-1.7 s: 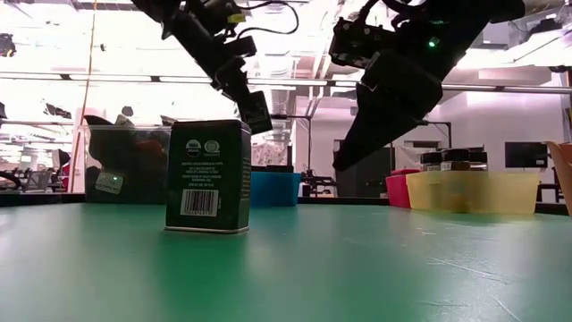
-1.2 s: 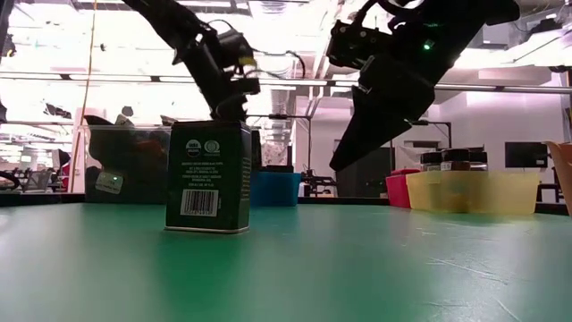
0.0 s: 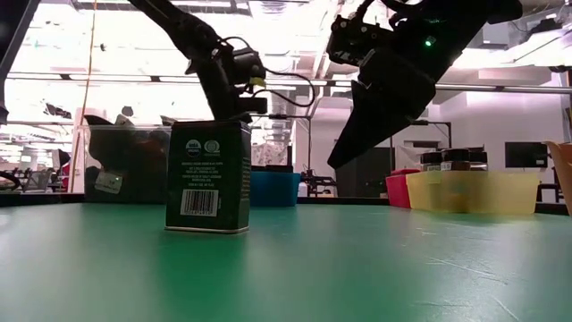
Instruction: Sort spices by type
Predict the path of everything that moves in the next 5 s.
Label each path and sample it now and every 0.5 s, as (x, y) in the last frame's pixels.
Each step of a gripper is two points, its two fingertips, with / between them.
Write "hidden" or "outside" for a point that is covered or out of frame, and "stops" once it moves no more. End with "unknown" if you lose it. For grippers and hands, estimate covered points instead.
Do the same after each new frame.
dark green spice tin: (208, 176) (208, 176) (208, 176) (208, 176) (208, 176) (208, 176) (210, 177) (213, 177) (230, 165) (265, 139) (280, 131)
robot's left gripper: (245, 164)/(248, 167) (252, 141)/(252, 136) (244, 121)/(221, 114) (231, 64)/(211, 51) (227, 53)/(195, 45) (229, 87)/(199, 70) (239, 143)/(213, 138) (232, 157)/(197, 145) (231, 157)/(217, 154) (272, 134)/(266, 135) (281, 114)/(283, 115)
robot's right gripper: (330, 164)/(338, 162) (332, 166)/(340, 163) (364, 179)/(368, 169) (365, 119)/(368, 118) (355, 104)/(358, 102) (394, 58)/(400, 70) (399, 51)/(404, 64) stops

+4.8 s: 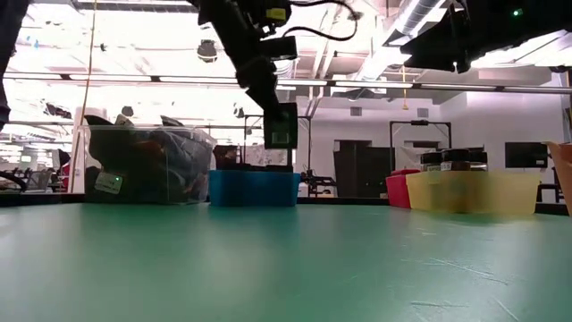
dark green spice tin: (281, 126) (280, 137) (280, 148) (268, 160) (266, 173) (267, 184) stops
robot's left gripper: (281, 121)/(280, 122) (278, 126)/(281, 126) (279, 142)/(282, 144) (266, 152)/(268, 153) (263, 155)/(266, 155) (261, 155)/(265, 156) (274, 107)/(277, 106) (232, 68)/(233, 60) (191, 86)/(193, 78) (164, 83)/(161, 73) (151, 100)/(144, 91)
robot's right gripper: (399, 50)/(403, 63) (399, 49)/(403, 61) (399, 47)/(403, 60) (399, 46)/(402, 59) (399, 45)/(402, 59) (399, 45)/(402, 59) (404, 59)/(407, 70) (422, 76)/(422, 89) (430, 87)/(427, 99) (443, 89)/(438, 102) (443, 84)/(440, 102)

